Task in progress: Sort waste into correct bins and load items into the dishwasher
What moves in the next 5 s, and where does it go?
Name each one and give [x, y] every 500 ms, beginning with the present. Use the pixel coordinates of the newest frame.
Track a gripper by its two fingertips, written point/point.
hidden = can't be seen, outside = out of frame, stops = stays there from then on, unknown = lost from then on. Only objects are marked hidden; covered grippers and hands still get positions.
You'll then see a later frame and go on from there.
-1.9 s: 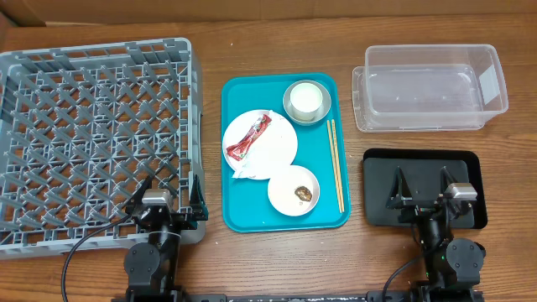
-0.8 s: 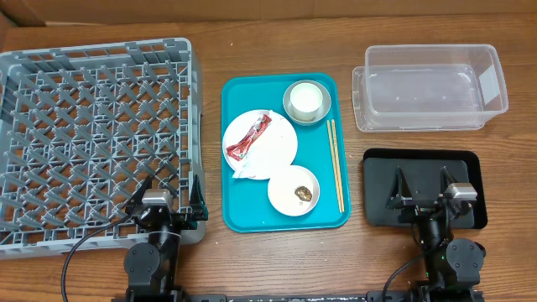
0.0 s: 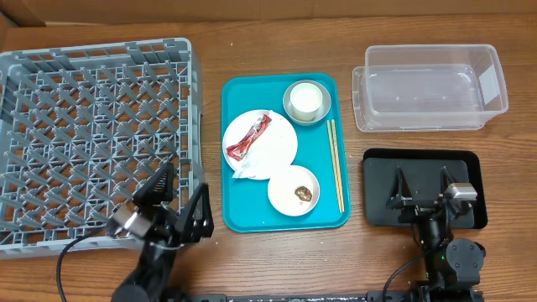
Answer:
robot's left gripper: [171, 163]/[203, 182] [143, 142]/[195, 155] [202, 107]/[246, 114] [234, 130]/[271, 116] [282, 147]/[307, 150] [242, 124]/[279, 126] [86, 137]/[125, 102] [80, 142]/[112, 101] stops
robot's right gripper: [399, 169]/[442, 170] [399, 169]/[442, 170] [399, 169]/[442, 170] [399, 169]/[442, 170] [399, 169]/[442, 170] [399, 169]/[442, 170] [403, 167]/[447, 171] [396, 182]/[420, 160] [446, 160]/[486, 133] [329, 124]/[370, 103] [242, 151]/[281, 139]

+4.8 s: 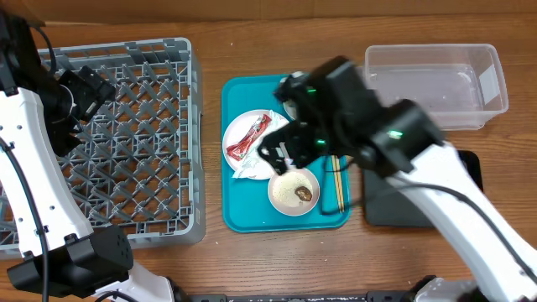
large white napkin: [260, 148] [260, 148] [260, 148] [262, 149] [265, 145] [316, 112] [441, 52] [437, 88] [436, 95] stops
robot's right gripper: [260, 153]/[297, 131] [245, 145]/[274, 149] [251, 150]/[270, 157] [266, 155]/[266, 155] [269, 121]/[269, 121] [291, 93]/[291, 93] [458, 30]/[458, 30] [406, 18]/[432, 46] [279, 104]/[315, 108] [275, 140]/[293, 139] [277, 149]/[294, 149]

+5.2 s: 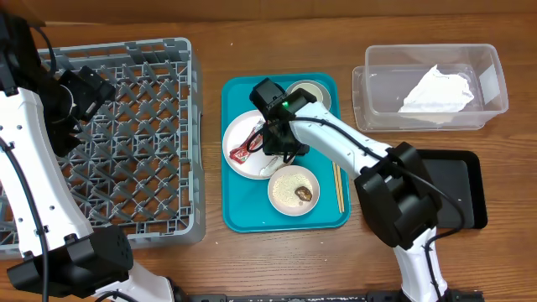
small crumpled white napkin: [277, 156] [277, 153] [284, 110] [397, 93] [446, 88] stops
red wrapper: [252, 140] [252, 140] [252, 140] [252, 140] [252, 140] [252, 140] [252, 140] [257, 114] [346, 91] [404, 91] [405, 93]
robot's right gripper: [275, 150]/[291, 150] [289, 141]/[289, 141] [302, 93]/[302, 93] [444, 28]/[459, 41] [366, 37]/[400, 58] [239, 116]/[269, 127] [242, 132]/[259, 142] [262, 142]/[262, 142] [413, 49]/[415, 52] [432, 23]/[462, 59] outside

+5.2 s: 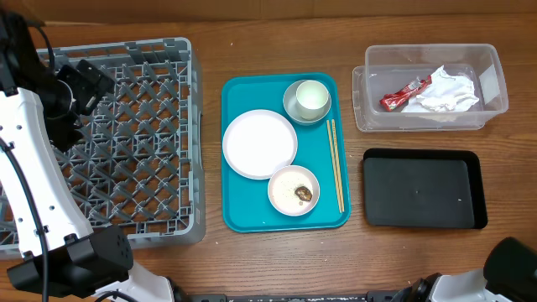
robot's left gripper: [84, 135]/[113, 93] [230, 131]/[277, 122] [310, 184]/[329, 187] [312, 181]/[335, 184] [312, 186]/[331, 189] [314, 187]/[328, 189] [294, 130]/[340, 138] [139, 88]/[180, 70] [119, 92]/[157, 69] stops
robot's right gripper: outside outside outside outside outside outside outside outside [300, 153]/[341, 151] [261, 206]/[286, 187] [264, 218]/[278, 205]

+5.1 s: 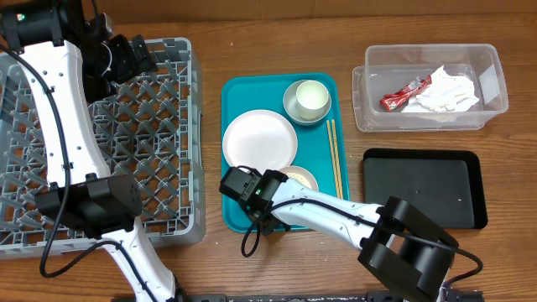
small pink bowl: [294, 191] [294, 192] [306, 188] [358, 168] [404, 167] [412, 182] [420, 178] [415, 172] [418, 167] [420, 162] [423, 164]
brown food scrap: hidden hidden hidden [361, 178] [405, 176] [417, 187] hidden [425, 216] stops
white rice: [292, 190] [293, 191] [304, 188] [356, 171] [404, 168] [421, 183] [433, 193] [424, 196] stops
robot's right gripper: [270, 218]/[282, 207] [276, 211]/[278, 209] [279, 206]/[279, 206] [345, 155]/[345, 155] [384, 155]/[384, 155] [400, 168]/[400, 168] [415, 166]/[415, 166] [420, 153]/[420, 153] [425, 144]/[425, 144] [432, 145]/[432, 145] [434, 146]/[434, 146]

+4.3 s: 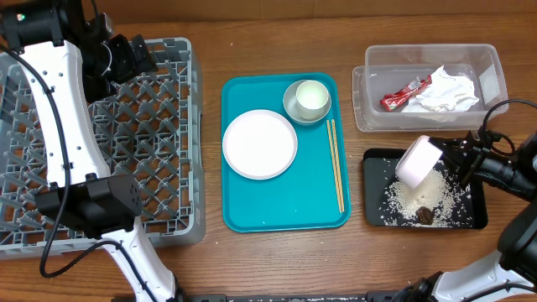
small pink bowl: [419, 162] [422, 163] [425, 165] [430, 159] [430, 158] [430, 155] [388, 151] [325, 171] [294, 188] stops
robot's left gripper: [119, 92]/[158, 69] [119, 92]/[158, 69] [119, 92]/[158, 69] [119, 92]/[158, 69] [119, 92]/[158, 69] [119, 92]/[158, 69] [119, 92]/[158, 69] [119, 92]/[158, 69] [119, 92]/[158, 69] [119, 92]/[158, 69] [182, 83]/[213, 61]
robot's right gripper: [426, 144]/[426, 144] [435, 144]/[435, 144] [434, 146]/[434, 146] [438, 142]/[438, 142] [438, 141]/[438, 141] [438, 140]/[438, 140] [401, 124]/[401, 124] [282, 185]/[283, 185] [267, 205]/[284, 198] [371, 90]/[418, 104] [484, 82]/[524, 115]

